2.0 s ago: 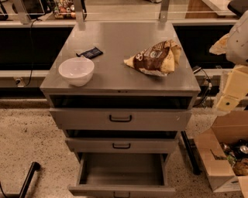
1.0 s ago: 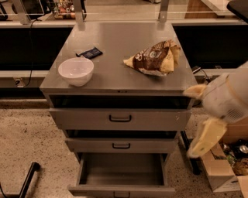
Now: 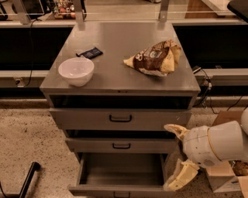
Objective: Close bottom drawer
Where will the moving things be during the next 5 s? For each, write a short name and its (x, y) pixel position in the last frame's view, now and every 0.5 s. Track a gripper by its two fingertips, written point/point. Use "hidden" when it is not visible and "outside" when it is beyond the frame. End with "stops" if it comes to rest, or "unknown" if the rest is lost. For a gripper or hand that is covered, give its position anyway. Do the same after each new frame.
robot gripper with yellow fingers: (165, 127)/(165, 188) (171, 139)/(172, 195) (178, 151)/(179, 196) (179, 158)/(180, 196) (173, 162)/(175, 196) (161, 177)/(164, 196) (149, 191)/(153, 196) (148, 192)/(151, 196) (144, 195)/(146, 196) (143, 196)/(144, 196) outside

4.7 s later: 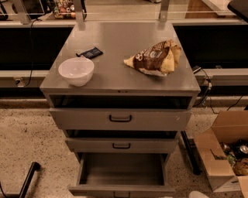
gray drawer with black handle: (122, 175) (122, 175) (122, 175) (122, 175) (122, 175) (122, 175) (122, 173) (122, 170) (122, 166) (122, 164) (122, 162)
robot gripper with yellow fingers: outside outside outside outside outside (142, 196)/(142, 196) (142, 194)/(142, 195) (141, 187)/(141, 189) (138, 179)/(138, 181) (137, 177)/(137, 179) (136, 174)/(136, 177)

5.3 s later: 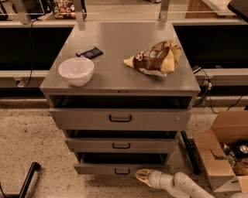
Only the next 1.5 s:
robot gripper with yellow fingers: (136, 173)/(136, 175) (135, 168)/(135, 170) (136, 164)/(136, 166) (139, 168)/(139, 170)

